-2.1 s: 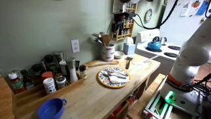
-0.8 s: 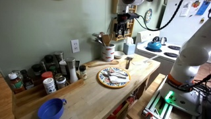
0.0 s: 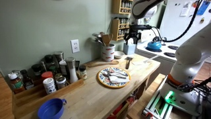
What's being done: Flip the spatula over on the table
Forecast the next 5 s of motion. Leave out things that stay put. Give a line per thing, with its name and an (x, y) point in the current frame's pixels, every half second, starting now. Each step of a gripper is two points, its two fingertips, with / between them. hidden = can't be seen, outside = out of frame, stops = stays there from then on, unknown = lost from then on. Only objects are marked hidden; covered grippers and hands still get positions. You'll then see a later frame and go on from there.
gripper: (136, 44)/(127, 45) (139, 44)/(129, 46) (142, 42)/(133, 46) (141, 41)/(132, 46) (142, 45)/(134, 49) (139, 49)/(132, 54) (136, 51)/(129, 56) (135, 52)/(129, 57) (134, 53)/(128, 58) (136, 54)/(130, 58) (136, 53)/(131, 58)

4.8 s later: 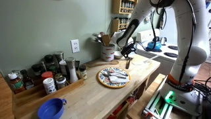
metal spatula with dark handle: (128, 62) (129, 62) (133, 61) (133, 61) (133, 61) (133, 61) (133, 61) (133, 60) (133, 59) (133, 58) (133, 56)
gripper: (136, 53)/(130, 58) (136, 54)/(131, 59) (135, 55)/(134, 57) (135, 56)/(134, 56) (136, 54)/(133, 58) (139, 54)/(133, 59) (139, 57)/(137, 59) (138, 58)/(137, 58) (135, 57)/(135, 58) (134, 57)/(133, 57) (133, 56)/(133, 56)

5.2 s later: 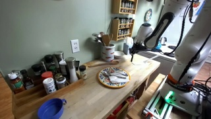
metal spatula with dark handle: (133, 55) (129, 60) (131, 61) (130, 61) (129, 63) (128, 64) (129, 63) (130, 62) stops
gripper: (132, 55)/(132, 55) (127, 62)/(127, 62) (130, 63)/(130, 63) (129, 62)/(129, 62) (128, 61)/(127, 61) (133, 62)/(127, 61) (136, 62)/(129, 62) (137, 62)/(130, 63) (139, 61)/(131, 63) (135, 57)/(128, 60) (131, 47)/(122, 49)

